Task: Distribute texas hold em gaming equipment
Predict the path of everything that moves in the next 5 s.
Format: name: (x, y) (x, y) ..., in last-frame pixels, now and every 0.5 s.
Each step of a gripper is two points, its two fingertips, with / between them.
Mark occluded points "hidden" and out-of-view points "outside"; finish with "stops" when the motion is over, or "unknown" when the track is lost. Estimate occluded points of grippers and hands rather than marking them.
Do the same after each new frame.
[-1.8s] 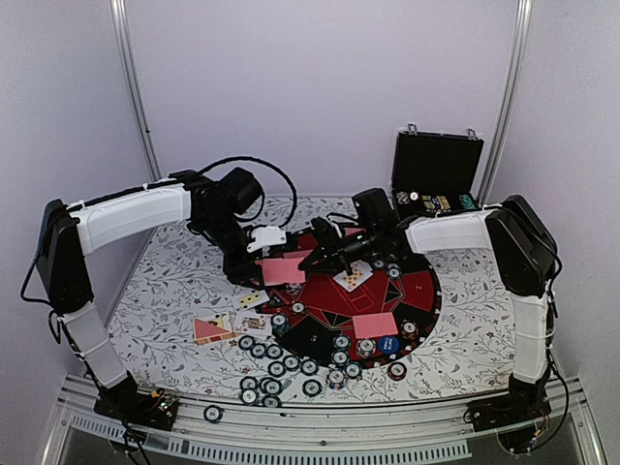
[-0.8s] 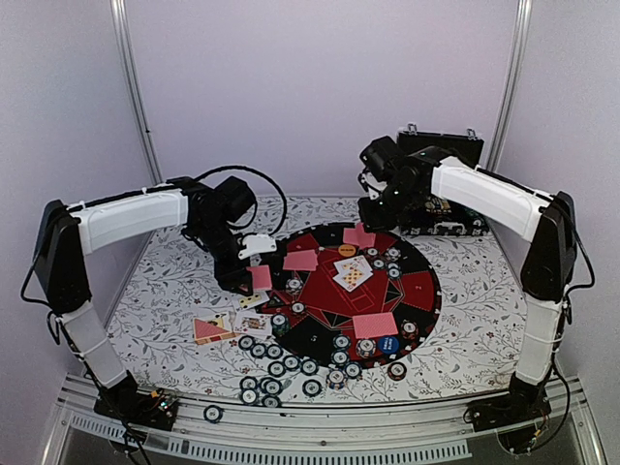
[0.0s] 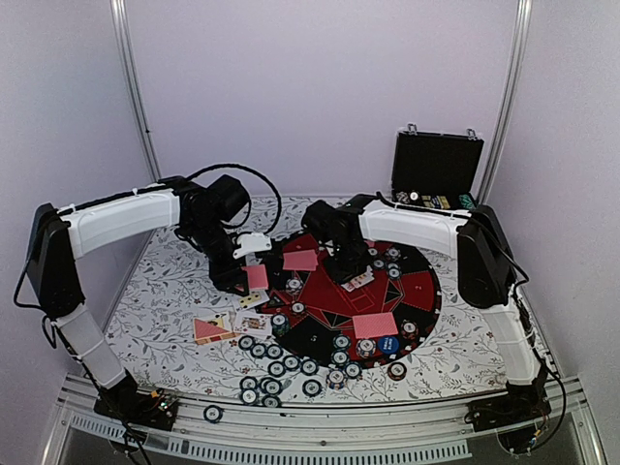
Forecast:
red-backed playing card: (254, 276) (254, 275) (256, 272) (258, 269) (259, 268) (259, 268) (261, 268) (266, 268) (267, 268) (273, 267) (318, 270)
robot's right gripper: (346, 278)/(352, 274) (329, 287)/(354, 285) (276, 248)/(291, 263) (265, 258)/(276, 276) (248, 264)/(259, 281) (251, 271)/(259, 284) (256, 272)/(263, 284) (267, 269)/(271, 277) (275, 268)/(277, 272) (284, 267)/(284, 268) (341, 270)/(341, 271)

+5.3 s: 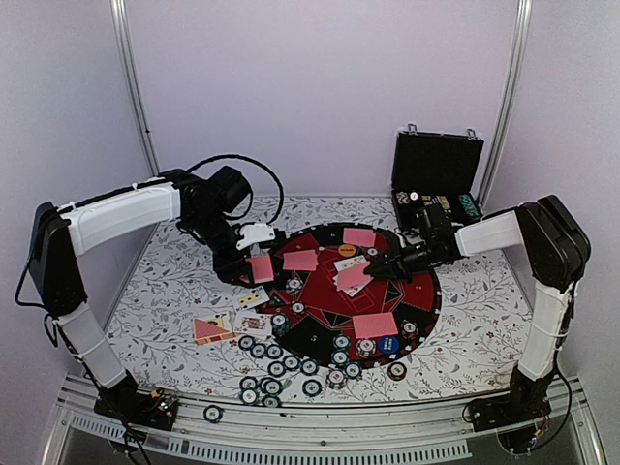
robot's right gripper: (365, 273)/(365, 273) (371, 271)/(378, 275) (361, 252)/(377, 263) (279, 260)/(290, 276) (265, 258)/(274, 276) (253, 268)/(261, 284) (262, 271)/(268, 283) (265, 265)/(272, 280) (255, 268)/(263, 284) (265, 270)/(269, 281) (272, 268)/(274, 273)

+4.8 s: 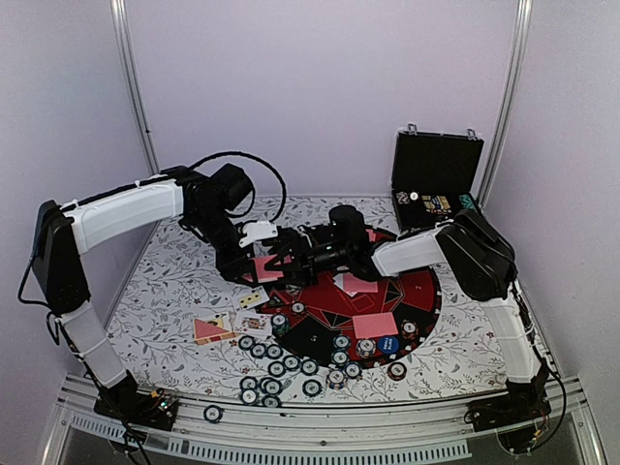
red-backed card deck: (263, 269) (262, 270) (259, 273) (252, 277) (240, 283) (226, 288) (218, 289) stops
red-backed playing card: (267, 267) (267, 269) (279, 269) (317, 268) (354, 270) (362, 278) stops
robot's left gripper: (252, 263)/(255, 284) (251, 264)/(254, 285) (251, 264)/(254, 285) (250, 265)/(253, 286) (229, 277)/(233, 296) (213, 286)/(218, 305) (207, 278)/(216, 300) (199, 226)/(219, 247) (186, 239)/(213, 252) (163, 235)/(193, 242) (150, 239)/(182, 244)
robot's right gripper: (269, 267)/(273, 277) (276, 267)/(278, 272) (281, 267)/(281, 267) (312, 262)/(313, 262) (368, 263)/(369, 263) (379, 275)/(380, 276) (376, 263)/(396, 277) (401, 230)/(431, 242) (461, 240)/(494, 251) (487, 247)/(520, 257) (479, 241)/(513, 246)

